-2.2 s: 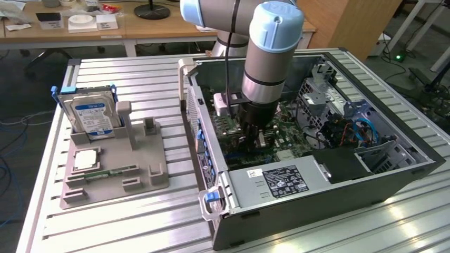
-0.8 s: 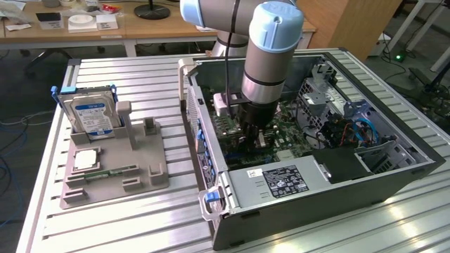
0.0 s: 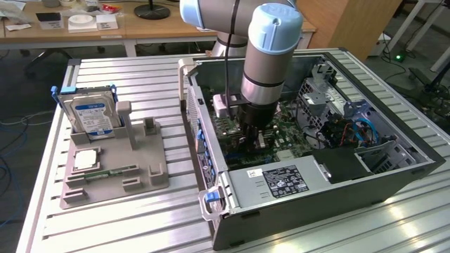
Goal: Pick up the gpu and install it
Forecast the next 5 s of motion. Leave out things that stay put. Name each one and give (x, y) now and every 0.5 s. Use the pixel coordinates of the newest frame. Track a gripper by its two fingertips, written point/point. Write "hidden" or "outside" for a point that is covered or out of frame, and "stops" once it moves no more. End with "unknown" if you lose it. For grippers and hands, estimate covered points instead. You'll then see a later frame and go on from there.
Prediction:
gripper: (245, 149)/(248, 155) (245, 149)/(248, 155) (245, 149)/(248, 155) (245, 148)/(248, 155) (245, 145)/(249, 155) (247, 140)/(251, 150) (248, 133)/(253, 144) (250, 129)/(254, 139) (250, 131)/(253, 138) (252, 133)/(252, 135) (252, 134)/(252, 134)

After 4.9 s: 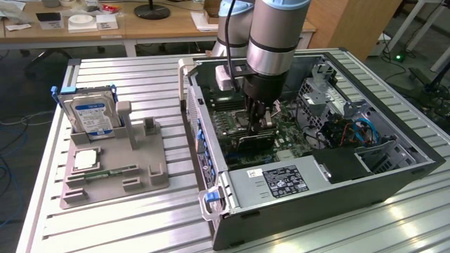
gripper: (252, 134)/(252, 134) (252, 134)/(252, 134) (252, 134)/(252, 134) (250, 134)/(250, 134) (245, 135)/(245, 135) (241, 136)/(241, 136) (235, 136)/(235, 136) (228, 137)/(228, 137) (223, 136)/(223, 137) (222, 136)/(222, 136) (221, 133)/(221, 133)

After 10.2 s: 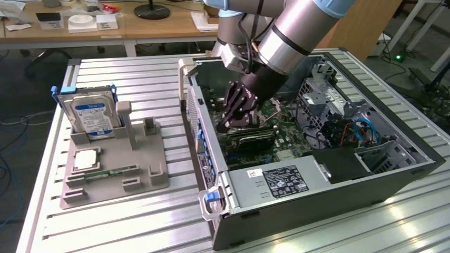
gripper: (221, 131)/(222, 131) (227, 132)/(227, 132) (233, 132)/(233, 132) (237, 132)/(237, 132) (234, 133)/(235, 133) (238, 133)/(238, 133) (237, 134)/(238, 134) (237, 136)/(237, 136) (236, 138)/(236, 139) (237, 137)/(237, 137) (237, 135)/(237, 135)

